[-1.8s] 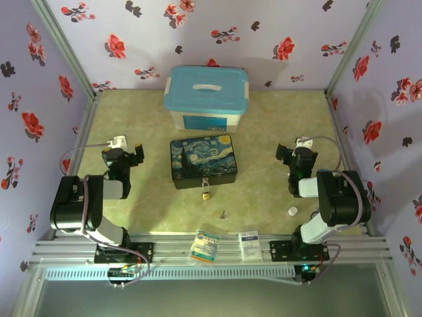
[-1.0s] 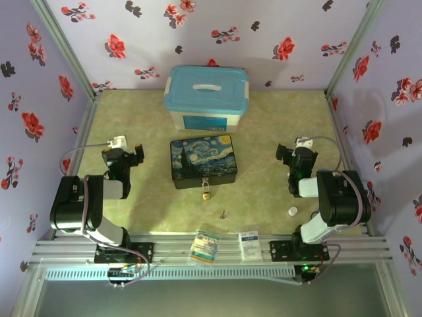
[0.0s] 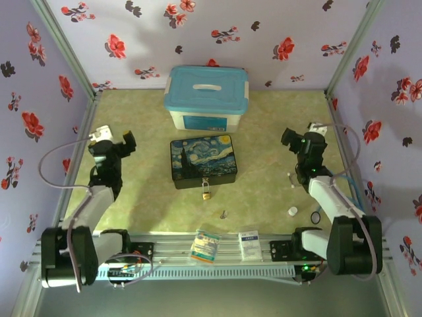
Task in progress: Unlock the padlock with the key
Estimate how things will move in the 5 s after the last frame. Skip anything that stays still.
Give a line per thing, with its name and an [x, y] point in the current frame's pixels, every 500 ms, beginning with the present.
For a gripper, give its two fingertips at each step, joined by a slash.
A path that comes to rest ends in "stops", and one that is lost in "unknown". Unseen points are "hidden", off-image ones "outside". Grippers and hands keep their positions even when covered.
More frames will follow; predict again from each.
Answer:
small metal key: [224, 215] [224, 215] [224, 215] hidden hidden hidden hidden hidden hidden [233, 210] [235, 211]
robot's left gripper: [101, 141]/[125, 133] [131, 152]/[150, 144] [165, 178]/[181, 176] [177, 188]/[193, 185] [178, 189]/[194, 185] [180, 189]/[197, 185] [181, 189]/[197, 185] [183, 191]/[198, 187] [198, 193]/[210, 188] [199, 189]/[210, 184] [198, 189]/[210, 184]
robot's right gripper: [292, 131]/[314, 140] [252, 161]/[273, 167] [227, 200]/[246, 198] [218, 215]/[230, 213] [223, 217]/[231, 215] [225, 217]/[232, 215] [225, 215]/[227, 214] [228, 213]/[228, 213] [230, 208]/[230, 208] [237, 212]/[237, 212] [237, 214]/[247, 211]

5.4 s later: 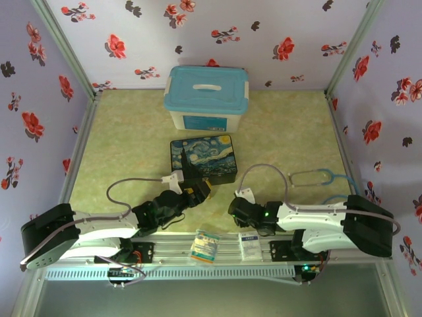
small metal key: hidden hidden [230, 200] [229, 200] [228, 199] [224, 195] [217, 184] [211, 177] [210, 174] [211, 172] [220, 175]
robot's left gripper: [198, 188]/[210, 183] [197, 189]/[208, 184] [207, 187]/[218, 186] [218, 191]/[228, 189] [226, 190]/[228, 189] [229, 188]/[229, 188] [218, 168]/[218, 168] [213, 164]/[213, 164] [212, 162]/[212, 162] [211, 163]/[211, 163] [196, 173]/[206, 170]
robot's right gripper: [238, 213]/[247, 210] [234, 209]/[234, 209] [233, 202]/[233, 202] [228, 199]/[228, 199] [228, 201]/[228, 201] [224, 201]/[237, 197] [221, 182]/[228, 179] [211, 177]/[212, 175] [211, 175]/[211, 174] [212, 174]/[212, 174] [222, 175]/[222, 175]

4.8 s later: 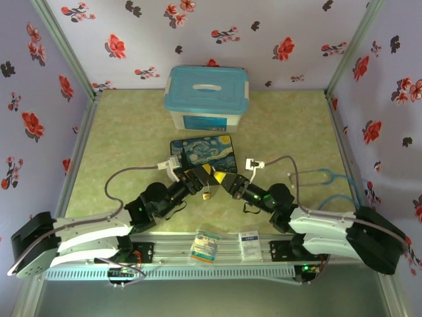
small metal key: [214, 170] [228, 181] [232, 188] [233, 190] [233, 191] [232, 192] [230, 193] [227, 194] [224, 195] stops
brass padlock: [206, 192] [206, 192] [206, 192] [206, 192] [206, 192] [208, 192] [210, 190] [211, 188] [212, 185] stops
robot's left gripper: [202, 167]/[209, 165] [192, 189]/[207, 187] [200, 191]/[215, 191] [205, 192]/[211, 192] [209, 192]/[211, 192] [212, 192]/[214, 192] [213, 191]/[215, 191] [216, 188]/[217, 187] [216, 187]/[217, 186] stops
robot's right gripper: [217, 173]/[217, 173] [231, 183]/[231, 183] [234, 188]/[234, 188] [236, 191]/[236, 191] [234, 192]/[234, 192] [234, 193]/[234, 193] [232, 200]/[232, 200] [226, 199]/[226, 199] [227, 199]/[227, 199] [222, 196]/[222, 196] [223, 193]/[223, 193]

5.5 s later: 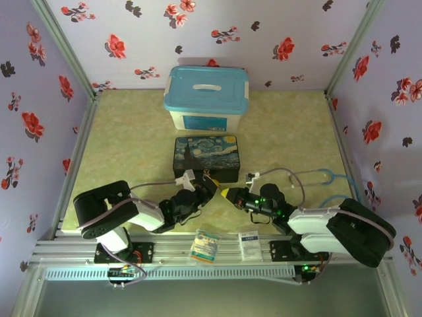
small metal key: [221, 191] [222, 192] [222, 192] [223, 193] [222, 192] [221, 192] [222, 189] [220, 186] [223, 184] [224, 184] [230, 186]
brass padlock: [213, 182] [213, 182] [213, 182] [214, 182] [214, 182] [214, 182] [214, 181] [213, 180] [217, 178] [218, 178] [223, 180]
Starry Night tin box: [206, 159] [206, 159] [206, 159] [207, 159] [207, 159] [207, 159] [207, 158] [206, 157] [209, 156] [209, 155] [215, 157]
robot's left gripper: [217, 183]/[217, 182] [216, 183]/[217, 182] [217, 183]/[217, 182] [218, 183]/[218, 182] [218, 183]/[219, 182] [218, 184]/[219, 183] [218, 183]/[219, 181] [218, 182]/[218, 181] [221, 181]/[222, 179] [221, 179]/[222, 178] [227, 182]/[228, 180]
robot's right gripper: [223, 192]/[223, 192] [223, 193]/[223, 193] [225, 195]/[225, 195] [226, 196]/[226, 196] [226, 195]/[226, 195] [223, 193]/[223, 193] [224, 190]/[224, 190] [221, 187]/[221, 187] [224, 187]/[224, 187] [224, 184]/[225, 185] [232, 186]/[232, 187]

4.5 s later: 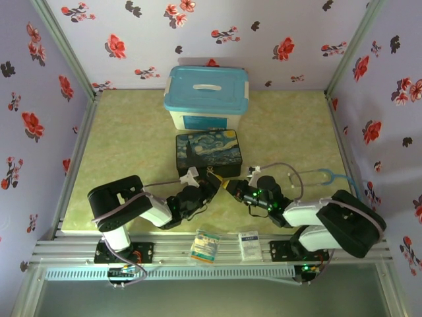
small metal key: [224, 184] [230, 186] [228, 184] [228, 185] [229, 187] hidden hidden [225, 194] [223, 197] [221, 200] [220, 201]
brass padlock: [218, 178] [223, 180] [220, 178] [221, 180] [223, 181] [222, 182] [220, 183] [219, 186] [217, 189] stops
robot's left gripper: [221, 179]/[222, 178] [227, 182]/[228, 180] [224, 181]/[225, 179] [227, 182]/[228, 181] [228, 183]/[228, 182] [227, 183]/[228, 182] [226, 184]/[226, 183] [225, 188]/[225, 187] [218, 192]/[220, 190] [215, 194]/[219, 190] [215, 196]/[218, 193]
robot's right gripper: [224, 185]/[225, 185] [232, 186]/[232, 187] [229, 186]/[229, 186] [233, 186]/[237, 187] [231, 195]/[240, 190] [227, 194]/[234, 188] [229, 190]/[230, 189] [226, 196]/[227, 196] [221, 201]/[221, 201] [219, 202]/[220, 201] [218, 202]/[218, 202]

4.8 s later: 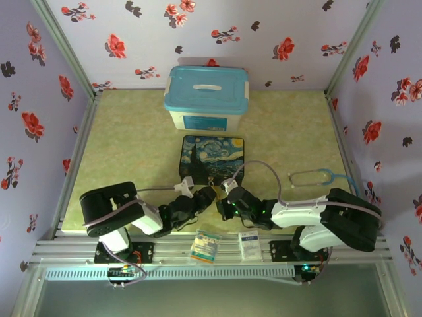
robot's left gripper: [214, 193]/[217, 189] [217, 195]/[220, 193] [211, 193]/[212, 192] [207, 191]/[212, 190] [216, 194]/[222, 194] [208, 188]/[220, 188] [180, 167]/[191, 164] [180, 161]/[192, 159] [181, 159]/[193, 157] [180, 161]/[193, 160] [181, 157]/[191, 157]
robot's right gripper: [218, 202]/[219, 202] [219, 203]/[220, 202] [216, 204]/[222, 202] [232, 190]/[242, 188] [239, 190]/[249, 189] [235, 194]/[246, 194] [218, 188]/[228, 188] [214, 195]/[223, 194] [216, 195]/[223, 194] [218, 193]/[223, 193] [218, 189]/[222, 190]

